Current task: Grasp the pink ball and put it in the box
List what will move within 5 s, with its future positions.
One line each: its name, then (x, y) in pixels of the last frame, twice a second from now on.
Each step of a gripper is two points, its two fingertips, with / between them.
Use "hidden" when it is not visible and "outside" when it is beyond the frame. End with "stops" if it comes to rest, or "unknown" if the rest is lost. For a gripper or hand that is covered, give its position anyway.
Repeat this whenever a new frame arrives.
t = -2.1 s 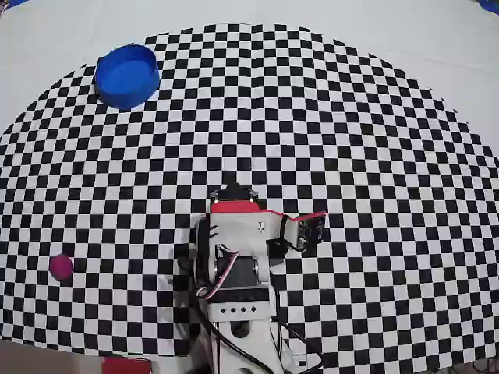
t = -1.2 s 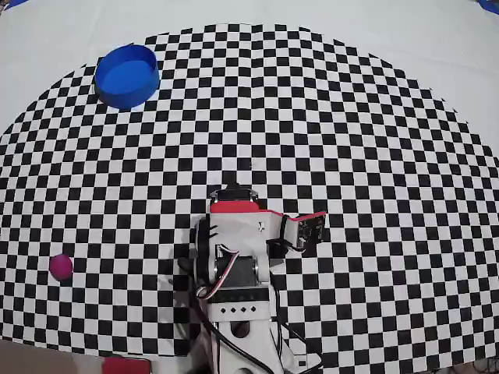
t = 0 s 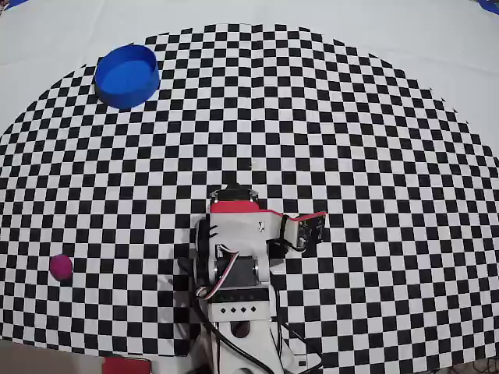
gripper: (240, 166)/(240, 166) (240, 166)/(240, 166) (240, 165)/(240, 165) (238, 118)/(238, 118) (246, 103)/(214, 96) (246, 95)/(206, 97) (246, 94)/(206, 96) (228, 92)/(188, 97) (173, 103)/(136, 117) (129, 119)/(95, 140) (104, 137)/(73, 161)

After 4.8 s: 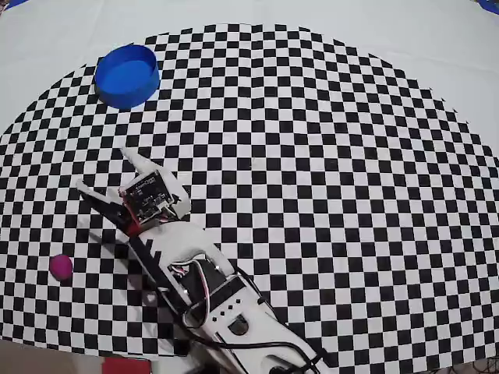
gripper: (112, 130)/(80, 153) (82, 154)/(55, 182) (59, 180)/(37, 212) (47, 199)/(29, 232) (46, 203)/(29, 236) (49, 208)/(33, 240) (53, 219)/(38, 250) (54, 221)/(39, 251) (55, 224)/(41, 253) (54, 224)/(40, 253) (58, 228)/(44, 256)

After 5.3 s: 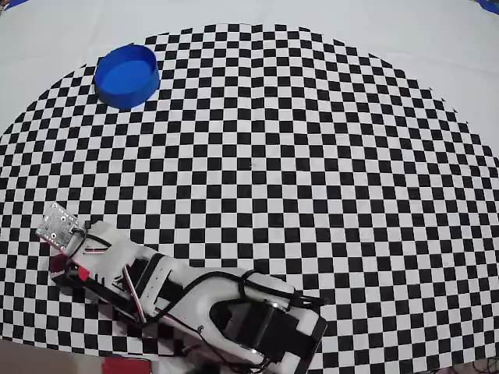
gripper: (51, 223)/(38, 252) (50, 223)/(37, 251) (49, 222)/(36, 250) (46, 226)/(34, 254) (45, 226)/(33, 253) (48, 229)/(36, 256) (51, 234)/(40, 261) (47, 234)/(37, 261) (43, 234)/(33, 260) (45, 235)/(35, 262) (47, 237)/(36, 263)

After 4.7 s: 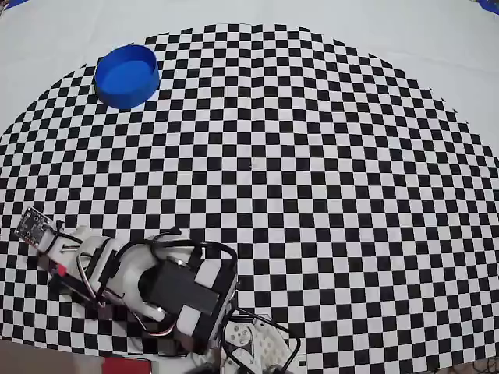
pink ball: (61, 266) hidden hidden hidden hidden (48, 244) (46, 235) (46, 230) (50, 222) (58, 204) (74, 181)
gripper: (46, 236)/(36, 262) (46, 236)/(36, 263) (46, 236)/(40, 250) (46, 236)/(41, 248) (32, 223)/(27, 235) (33, 212)/(27, 225) (33, 202)/(26, 216) (33, 199)/(26, 213) (39, 189)/(31, 203) (49, 169)/(40, 182) (69, 147)/(58, 159)

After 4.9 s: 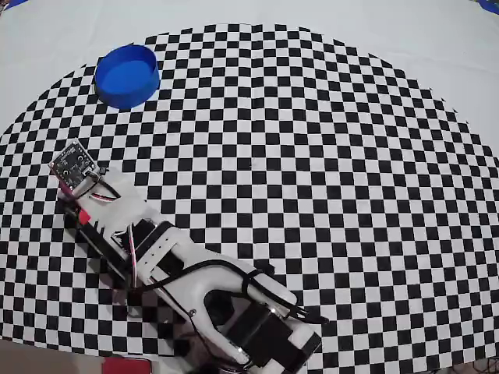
pink ball: (70, 185) (88, 165) (108, 152) (125, 137) (127, 120) (126, 111) hidden hidden hidden hidden hidden
gripper: (64, 152)/(53, 164) (86, 131)/(74, 142) (112, 113)/(98, 123) (127, 103)/(113, 112) (136, 86)/(121, 94) (137, 72)/(122, 79) (138, 63)/(124, 70) (146, 53)/(132, 59) (149, 49)/(135, 55) (146, 46)/(132, 51) (139, 41)/(126, 47)

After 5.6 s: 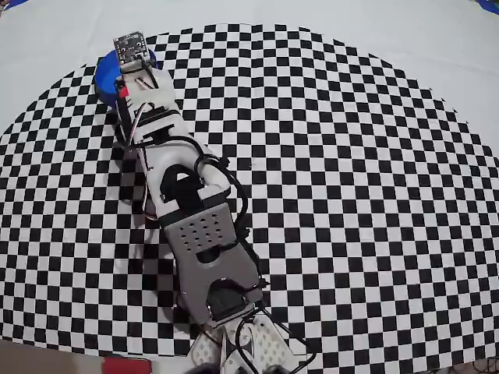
gripper: (139, 43)/(126, 48) (136, 33)/(124, 39) (135, 28)/(122, 34) (135, 27)/(123, 32) (137, 26)/(125, 31) (140, 26)/(128, 31) (140, 28)/(128, 33) (137, 29)/(125, 34) (138, 29)/(125, 34) (138, 29)/(125, 34) (135, 30)/(112, 40)

